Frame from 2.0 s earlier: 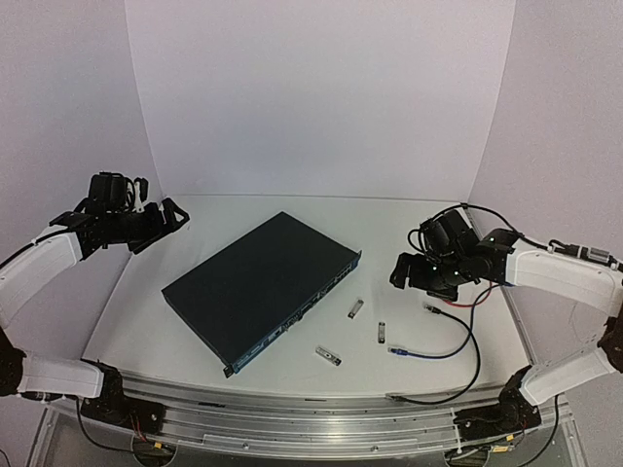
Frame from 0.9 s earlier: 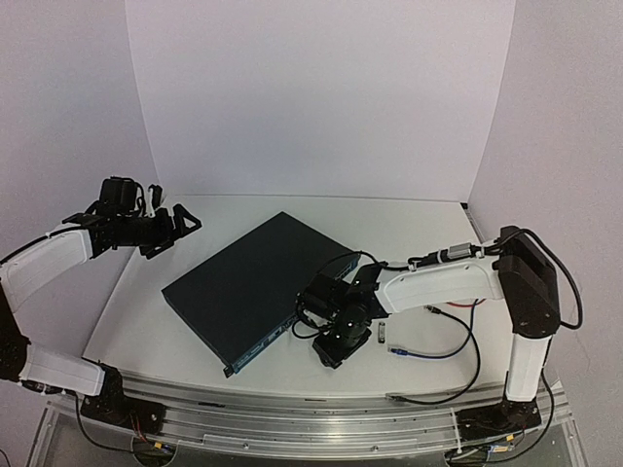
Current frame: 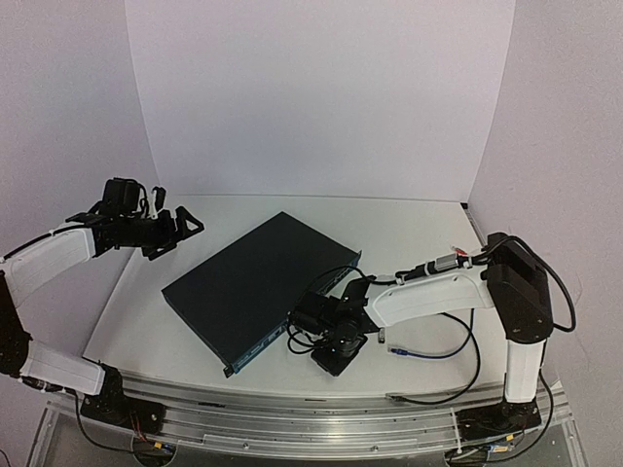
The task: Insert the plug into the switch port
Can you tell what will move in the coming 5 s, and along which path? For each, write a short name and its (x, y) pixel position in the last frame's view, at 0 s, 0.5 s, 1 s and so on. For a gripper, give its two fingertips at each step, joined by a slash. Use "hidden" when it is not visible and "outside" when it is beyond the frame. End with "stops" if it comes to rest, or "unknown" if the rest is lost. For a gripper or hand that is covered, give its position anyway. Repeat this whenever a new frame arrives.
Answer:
robot's left gripper: (176, 244)/(202, 228) (197, 231)/(223, 220) (214, 240)/(237, 238) (222, 252)/(239, 252) (223, 255)/(239, 255) stops
robot's right gripper: (333, 362)/(335, 359) (334, 344)/(336, 342) (323, 321)/(325, 319) (321, 322)/(323, 321) (320, 325)/(322, 324) (318, 323)/(320, 321) (318, 320)/(320, 318) stops

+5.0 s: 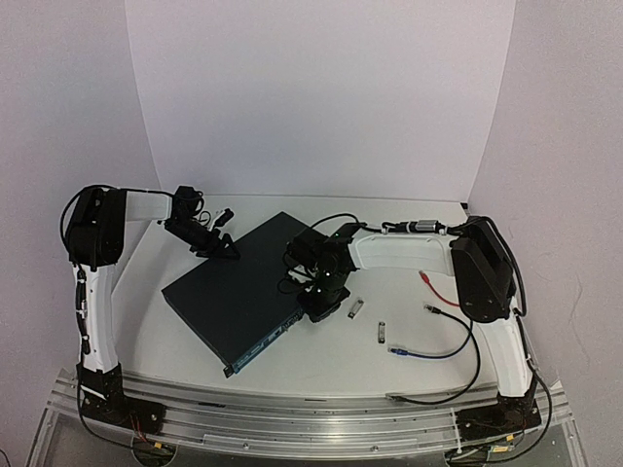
robot's left gripper: (224, 257)/(239, 258) (224, 257)/(239, 258) (225, 257)/(239, 258) (225, 257)/(239, 258) (225, 257)/(239, 258) (225, 257)/(239, 258) (225, 257)/(239, 258) (225, 257)/(239, 258) (225, 257)/(239, 258) (224, 257)/(241, 257) (208, 211)/(236, 210)
robot's right gripper: (314, 317)/(316, 316) (312, 313)/(314, 312) (307, 310)/(311, 307) (306, 305)/(320, 297) (319, 315)/(329, 310) (315, 315)/(323, 311) (314, 314)/(322, 309) (313, 314)/(321, 311) (312, 315)/(319, 312) (322, 307)/(338, 304) (352, 295)/(389, 289)

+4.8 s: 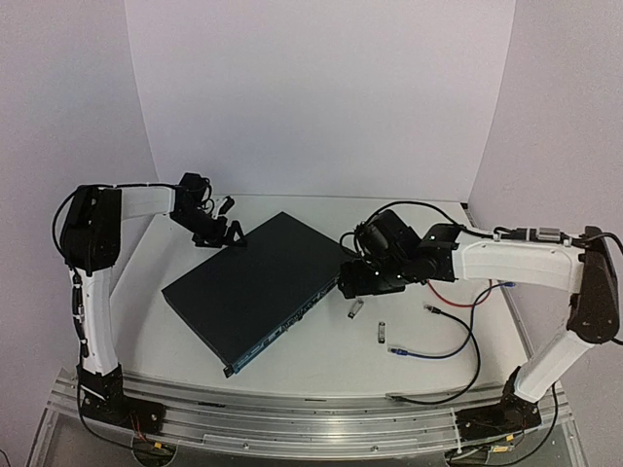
silver transceiver plug: (382, 332) (382, 332) (382, 332) (382, 332) (382, 332) (329, 307) (298, 276) (292, 264) (291, 259) (290, 253) (292, 267)
robot's left gripper: (220, 245)/(244, 244) (188, 188)/(217, 183) (183, 215)/(211, 208) (183, 215)/(212, 207) (188, 211)/(215, 203) (242, 223)/(251, 218) (279, 255)/(273, 250) (286, 262)/(282, 258) (287, 262)/(286, 261) (293, 250)/(293, 248) (291, 261)/(294, 258)
robot's right gripper: (340, 286)/(373, 282) (363, 301)/(397, 297) (368, 330)/(390, 327) (376, 335)/(389, 334) (380, 337)/(383, 336) (325, 315)/(327, 315) (299, 279)/(300, 279) (288, 275)/(289, 275) (287, 275)/(288, 275) (288, 275)/(297, 277) (306, 273)/(314, 271)

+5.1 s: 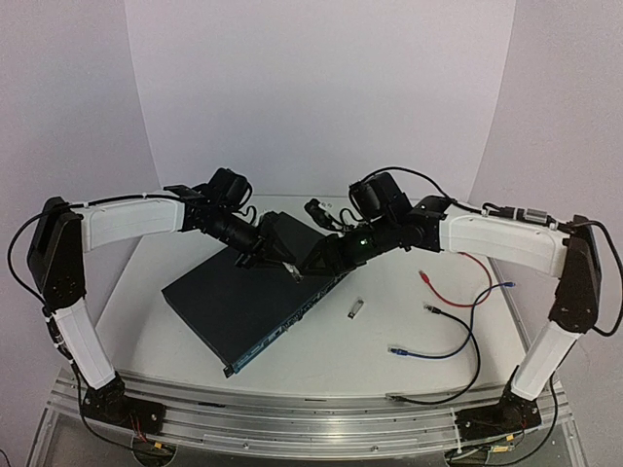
robot's left gripper: (291, 265)/(294, 262) (292, 264)/(295, 261) (284, 262)/(308, 242) (262, 228)/(254, 275) (282, 249)/(268, 278) (291, 265)/(280, 285) (287, 278)/(284, 281) (287, 281)/(285, 285) stops
robot's right gripper: (302, 271)/(310, 269) (294, 275)/(301, 274) (295, 276)/(296, 276) (295, 276)/(296, 277) (298, 286)/(299, 287) (296, 284)/(297, 286) (296, 283)/(297, 284) (304, 282)/(315, 292) (328, 292)/(339, 281) (311, 287)/(319, 268) (299, 281)/(306, 263)

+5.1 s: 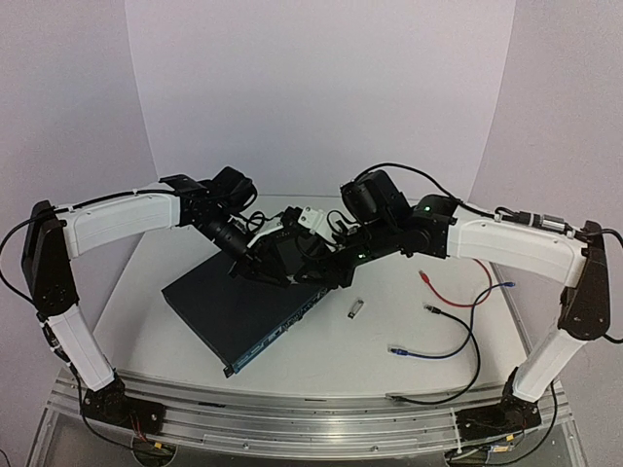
silver transceiver plug: (298, 279) (297, 281) (301, 276) (300, 274) (306, 278) (323, 292) (335, 302) (330, 302) (328, 305) (323, 305) (321, 303)
robot's left gripper: (290, 281)/(289, 284) (289, 283)/(288, 286) (292, 278)/(291, 281) (291, 277)/(290, 280) (300, 252)/(292, 278) (268, 218)/(280, 240) (230, 225)/(254, 224) (232, 236)/(256, 237) (235, 241)/(254, 242) (236, 241)/(252, 245) (237, 246)/(253, 250)
robot's right gripper: (296, 279)/(303, 262) (298, 280)/(304, 263) (302, 286)/(307, 271) (304, 278)/(305, 274) (306, 279)/(307, 277) (340, 303)/(342, 301) (337, 306)/(339, 304) (335, 303)/(336, 302) (333, 309)/(334, 308) (327, 308)/(328, 307) (325, 306)/(327, 305)

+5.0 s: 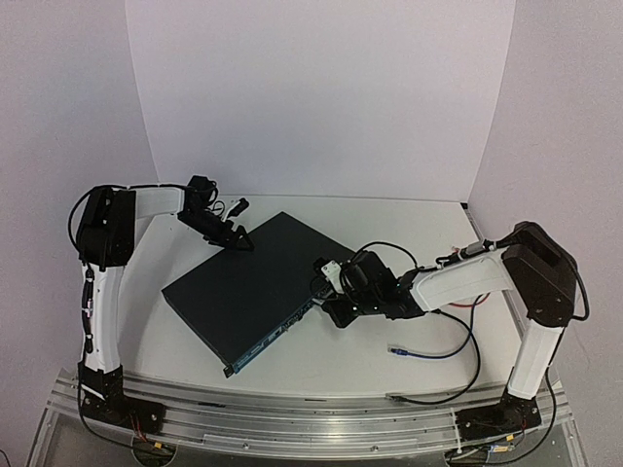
silver transceiver plug: (321, 304) (317, 303) (317, 303) (316, 303) (318, 303) (317, 303) (315, 302) (311, 300) (309, 299) stops
robot's right gripper: (325, 306)/(327, 305) (321, 305)/(323, 304) (316, 303)/(317, 301) (313, 305)/(319, 299) (325, 309)/(332, 302) (322, 308)/(329, 302) (321, 306)/(327, 301) (319, 305)/(325, 300) (319, 306)/(325, 301) (318, 305)/(324, 300) (325, 303)/(336, 296)

